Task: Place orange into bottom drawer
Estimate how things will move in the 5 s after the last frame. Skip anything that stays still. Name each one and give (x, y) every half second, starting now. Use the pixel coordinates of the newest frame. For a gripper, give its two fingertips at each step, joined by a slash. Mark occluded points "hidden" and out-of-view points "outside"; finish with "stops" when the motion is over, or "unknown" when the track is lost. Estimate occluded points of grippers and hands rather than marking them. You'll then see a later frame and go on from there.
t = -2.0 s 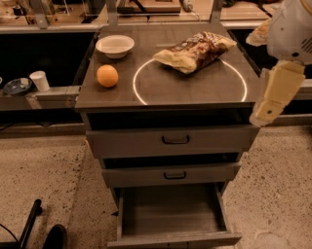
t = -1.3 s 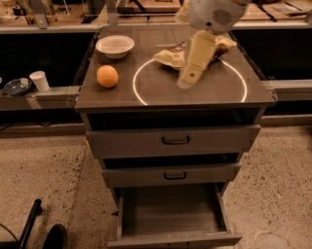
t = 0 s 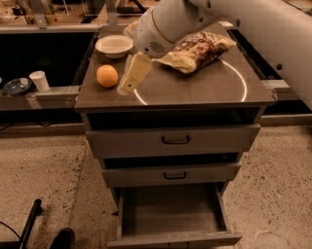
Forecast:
orange: (107, 76) (107, 76) (107, 76) (107, 76) (107, 76) (106, 77) (104, 78) (99, 78) (94, 78) (91, 83) (85, 96)
robot gripper: (121, 92)/(123, 32) (106, 91)/(109, 33) (98, 87)/(103, 35) (95, 87)/(101, 42) (98, 93)/(103, 56) (99, 97)/(103, 68) (97, 93)/(101, 71) (93, 91)/(96, 71) (89, 94)/(90, 68) (85, 102)/(86, 70) (78, 116)/(78, 81)

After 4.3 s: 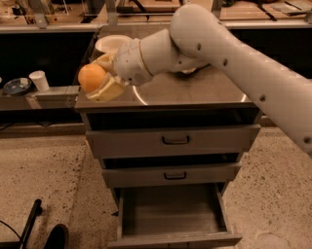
orange: (93, 78) (87, 91) (90, 104) (112, 141) (130, 171) (130, 175) (136, 183) (141, 192) (143, 195) (153, 190) (156, 195)
robot gripper: (88, 97)/(88, 66) (80, 111)/(81, 77) (82, 124)/(83, 90) (105, 157)/(106, 129) (124, 185)/(124, 160) (125, 190)/(125, 164) (132, 197)/(132, 173) (137, 205)/(137, 182) (138, 208)/(139, 184) (148, 200)/(150, 179) (150, 205)/(153, 185)

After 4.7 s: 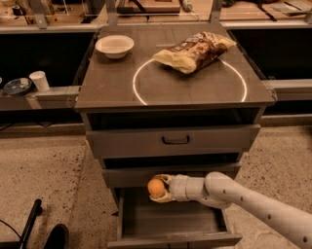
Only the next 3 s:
orange: (156, 188) (156, 198) (156, 209) (155, 209) (155, 208) (154, 208) (154, 206)
robot gripper: (151, 198)/(153, 178) (150, 208)/(152, 189) (150, 218)/(152, 200) (150, 218)/(152, 200) (150, 217)/(152, 199) (150, 216)/(152, 198) (149, 214)/(153, 196)

